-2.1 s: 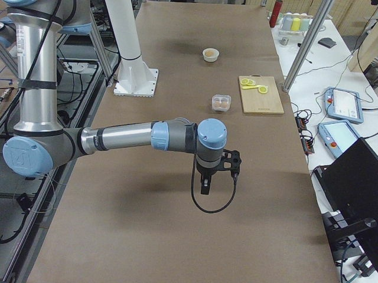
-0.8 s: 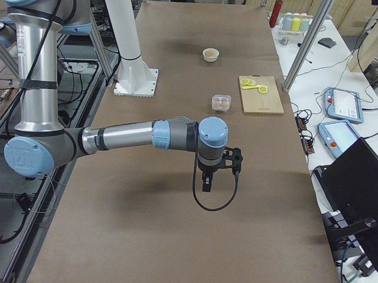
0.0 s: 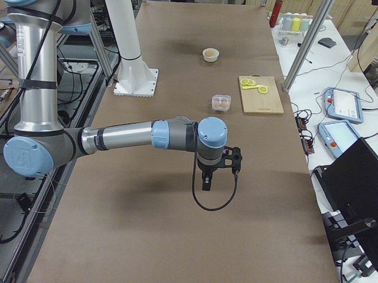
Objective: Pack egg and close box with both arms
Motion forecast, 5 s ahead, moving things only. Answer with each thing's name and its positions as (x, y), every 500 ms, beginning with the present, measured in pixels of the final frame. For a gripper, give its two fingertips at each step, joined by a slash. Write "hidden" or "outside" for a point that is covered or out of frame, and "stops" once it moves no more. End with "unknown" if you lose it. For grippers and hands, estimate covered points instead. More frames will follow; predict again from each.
robot's left gripper: outside outside outside/(222, 5) (219, 18)/(222, 22) (213, 36)/(215, 42) (211, 45)/(212, 52) (210, 48)/(211, 54) (211, 49)/(211, 55) stops

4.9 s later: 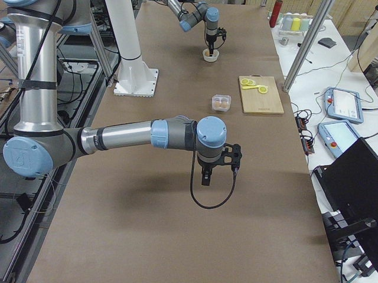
brown egg: (209, 54) (209, 54) (209, 54) (209, 54) (209, 54) (210, 53) (212, 48) (214, 48) (215, 57) (217, 67) (218, 76)
robot's left gripper: (209, 51)/(209, 57) (208, 52)/(208, 58) (207, 53)/(207, 59) (206, 54)/(206, 60) (206, 55)/(206, 60) (206, 55)/(206, 59) (208, 52)/(208, 56) (213, 44)/(214, 47) (219, 52)/(219, 55) (213, 69)/(213, 72) (216, 83)/(216, 87)
robot's right gripper: (208, 159)/(206, 181) (208, 159)/(206, 180) (208, 159)/(206, 180) (208, 159)/(206, 180) (208, 159)/(206, 180) (208, 159)/(206, 180) (208, 159)/(206, 180) (208, 158)/(206, 180) (209, 154)/(207, 176) stops

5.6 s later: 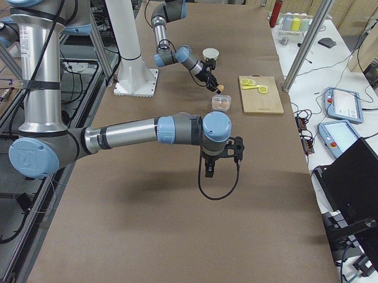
brown egg: (220, 88) (221, 90) (222, 92) (223, 94) (223, 96) hidden hidden hidden hidden hidden hidden
robot's left gripper: (220, 90)/(219, 94) (220, 92)/(220, 96) (222, 94)/(221, 98) (222, 94)/(222, 98) (222, 93)/(222, 98) (222, 91)/(222, 99) (225, 88)/(225, 95) (231, 78)/(230, 82) (237, 53)/(237, 53) (239, 26)/(240, 31) (242, 9)/(244, 14)
robot's right gripper: (210, 152)/(209, 172) (211, 150)/(210, 171) (212, 150)/(210, 171) (212, 151)/(211, 171) (213, 150)/(211, 171) (213, 150)/(211, 171) (214, 147)/(212, 168) (219, 141)/(217, 161) (223, 128)/(222, 147) (228, 110)/(229, 127) (224, 107)/(225, 119)

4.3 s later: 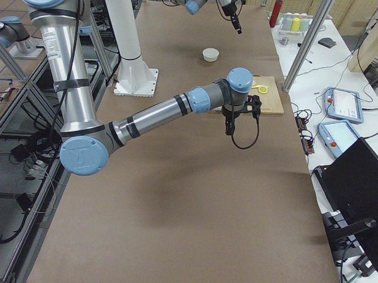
robot's left gripper: (239, 33)/(239, 35) (242, 12)/(243, 18) (243, 6)/(245, 11) (244, 4)/(245, 9) (244, 4)/(246, 9) (245, 3)/(246, 8) (245, 3)/(246, 8) (244, 3)/(246, 8) (244, 2)/(245, 7) outside/(239, 4) outside
robot's right gripper: (227, 116)/(227, 134) (225, 106)/(226, 119) (221, 114)/(221, 119) (223, 115)/(223, 115) (223, 112)/(223, 112) (222, 106)/(222, 106) (223, 100)/(223, 100) (224, 95)/(224, 95) (235, 89)/(234, 92) (251, 98)/(252, 112) (243, 128)/(248, 144)

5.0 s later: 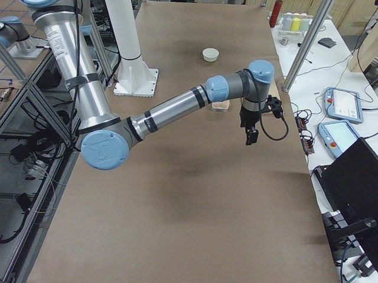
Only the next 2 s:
robot's left gripper: outside outside outside/(219, 2) stops
robot's right gripper: (241, 131)/(246, 148) (220, 155)/(222, 175) (213, 159)/(213, 179) stops

